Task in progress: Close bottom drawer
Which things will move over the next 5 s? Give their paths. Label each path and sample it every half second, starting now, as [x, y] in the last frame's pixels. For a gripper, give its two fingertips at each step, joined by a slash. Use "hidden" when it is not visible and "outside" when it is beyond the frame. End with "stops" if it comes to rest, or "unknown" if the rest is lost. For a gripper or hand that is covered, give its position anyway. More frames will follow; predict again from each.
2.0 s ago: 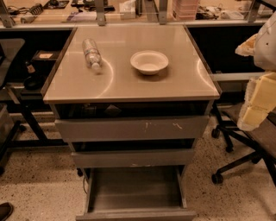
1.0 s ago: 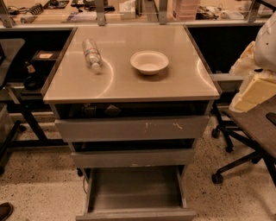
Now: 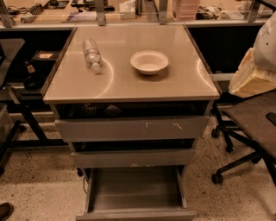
robot gripper with yellow fingers: [229, 88]/[231, 92] [224, 111]/[226, 116] [214, 150]/[215, 156] [207, 177]/[208, 182] [204, 187]/[206, 192] [203, 197]/[204, 202] outside outside outside outside outside

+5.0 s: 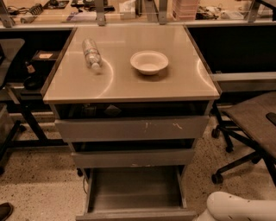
gray drawer: [135, 194] [135, 194] [135, 194] [135, 194] [135, 194] [135, 194] [135, 194] [135, 192] [135, 188] [135, 183] [135, 178]
robot gripper with yellow fingers: outside outside outside outside outside outside outside [169, 217]/[170, 219] [168, 213]/[169, 216] [165, 206]/[166, 209] [162, 200]/[163, 203]

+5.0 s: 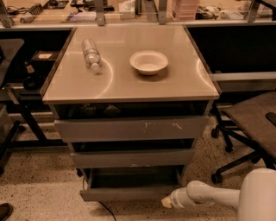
gray drawer: [135, 178] [135, 173] [135, 171] [135, 171] [135, 171] [135, 171] [135, 171] [135, 171] [135, 171] [135, 171] [134, 167]
robot gripper with yellow fingers: [162, 200]/[163, 203] [162, 200]/[163, 203] [162, 200]/[163, 203] [166, 197]/[158, 207] [171, 195]/[153, 210] [167, 196]/[157, 207] [162, 200]/[162, 203] [161, 196]/[162, 199] [160, 190]/[161, 193] [159, 185]/[160, 187] [157, 178]/[158, 181]

